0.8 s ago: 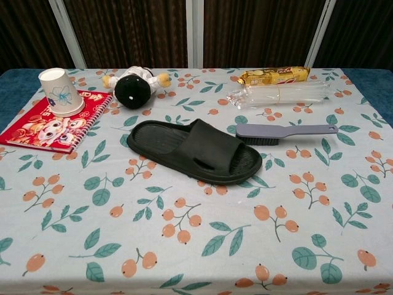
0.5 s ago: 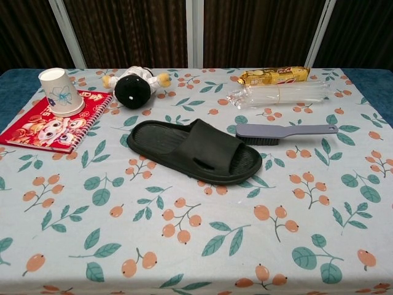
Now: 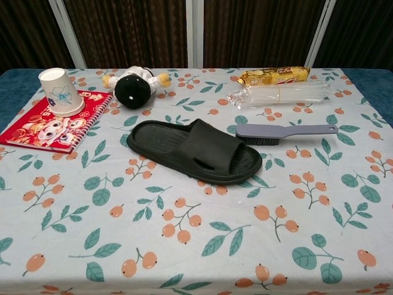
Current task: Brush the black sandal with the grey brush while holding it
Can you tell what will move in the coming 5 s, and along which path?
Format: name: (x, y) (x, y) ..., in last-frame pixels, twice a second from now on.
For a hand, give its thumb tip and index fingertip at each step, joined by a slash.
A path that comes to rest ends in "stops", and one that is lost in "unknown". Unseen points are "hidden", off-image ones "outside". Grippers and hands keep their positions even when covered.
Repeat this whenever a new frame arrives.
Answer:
grey brush: (282, 133) (282, 133) (282, 133) (281, 133) (279, 131) (275, 124) (289, 91) (317, 48) (307, 61) (296, 80) (264, 98)
left robot hand: outside outside outside outside outside outside outside (42, 117)/(87, 41) (133, 141)/(191, 95) (155, 163)/(196, 120) (156, 161)/(192, 120)
right robot hand: outside (325, 145)/(299, 110) (318, 151)/(302, 133) (309, 156)/(300, 138) (300, 157)/(297, 135) (297, 143)/(292, 130) (316, 108)/(306, 100) (351, 71)/(336, 61) (343, 81)/(329, 71) (332, 98)/(317, 88) (299, 113)/(285, 103)

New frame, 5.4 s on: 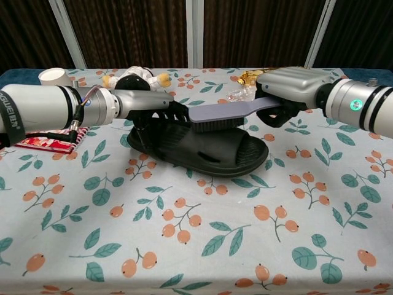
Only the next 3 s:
grey brush: (238, 112) (244, 138) (250, 131) (253, 127) (272, 110) (308, 106) (308, 106)
left robot hand: (156, 159)/(188, 120) (155, 162)/(189, 123) (155, 162)/(190, 123) (155, 162)/(189, 123) (154, 161)/(188, 122) (152, 160)/(187, 119) (155, 136)/(191, 82)
right robot hand: (272, 124)/(259, 115) (279, 146)/(265, 138) (285, 135)/(271, 128) (288, 134)/(273, 126) (307, 117)/(293, 109) (344, 113)/(330, 105) (339, 117)/(325, 108)

